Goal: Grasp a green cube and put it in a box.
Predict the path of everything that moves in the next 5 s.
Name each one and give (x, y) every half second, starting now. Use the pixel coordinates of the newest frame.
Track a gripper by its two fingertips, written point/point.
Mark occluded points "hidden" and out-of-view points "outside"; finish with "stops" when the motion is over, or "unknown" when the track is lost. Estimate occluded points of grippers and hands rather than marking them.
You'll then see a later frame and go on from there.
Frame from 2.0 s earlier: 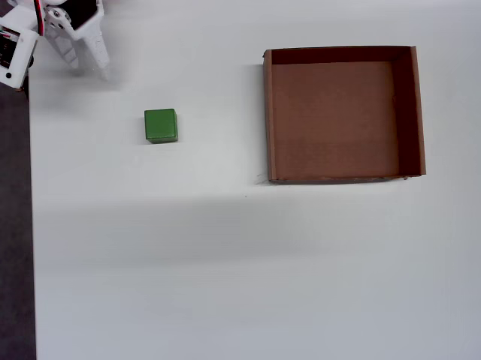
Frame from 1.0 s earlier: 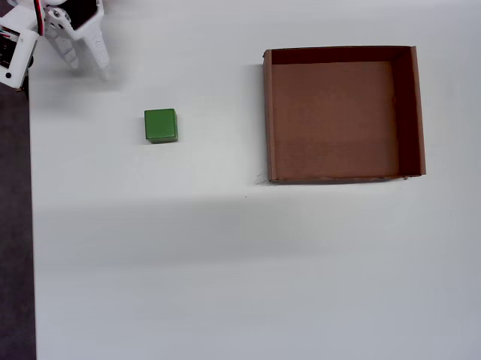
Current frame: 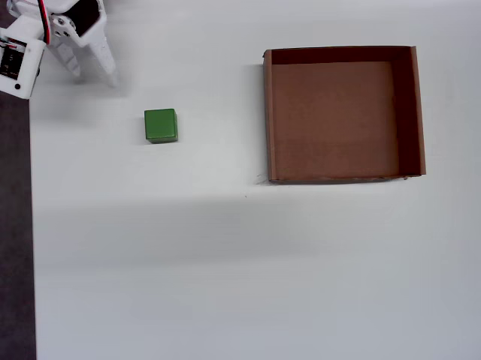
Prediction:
gripper: (72, 73)/(84, 83) (60, 75)/(75, 86) (51, 98)/(68, 110) (75, 107)/(93, 116) (95, 136)/(114, 144) (121, 142)/(139, 149) (133, 135)/(151, 142) (133, 127)/(150, 134) (133, 120)/(145, 125) (134, 114)/(144, 118) (134, 114)/(149, 119)

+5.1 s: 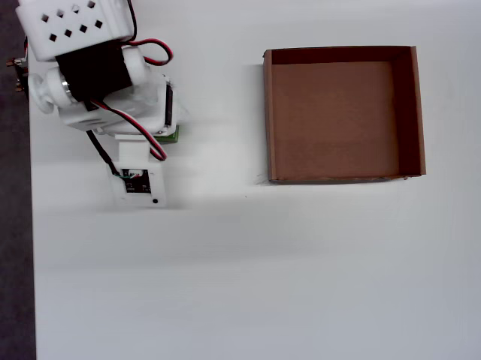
green cube: (162, 127) (161, 126) (161, 125) (163, 119) (165, 110) (188, 107) hidden (294, 102) hidden hidden hidden
gripper: (135, 114)/(149, 119) (134, 121)/(148, 127) (133, 119)/(142, 122) (133, 110)/(142, 113) (134, 108)/(143, 111) (151, 100)/(161, 102) (204, 120)/(214, 120) (260, 117)/(270, 117) (275, 104)/(285, 103) (274, 102)/(281, 102) (270, 102)/(284, 101)

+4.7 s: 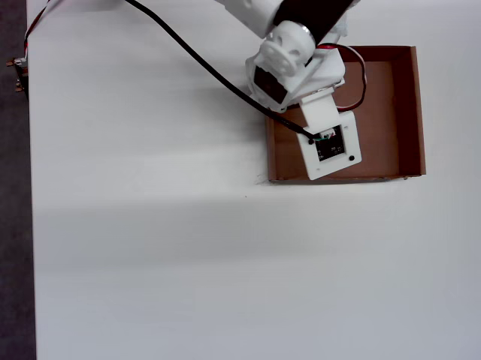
gripper: (273, 101)/(284, 101) (265, 100)/(280, 100) (223, 95)/(240, 97) (149, 86)/(165, 91) (96, 73)/(111, 78) (79, 77)/(90, 84) (77, 67)/(88, 75) (74, 57)/(84, 65) stops

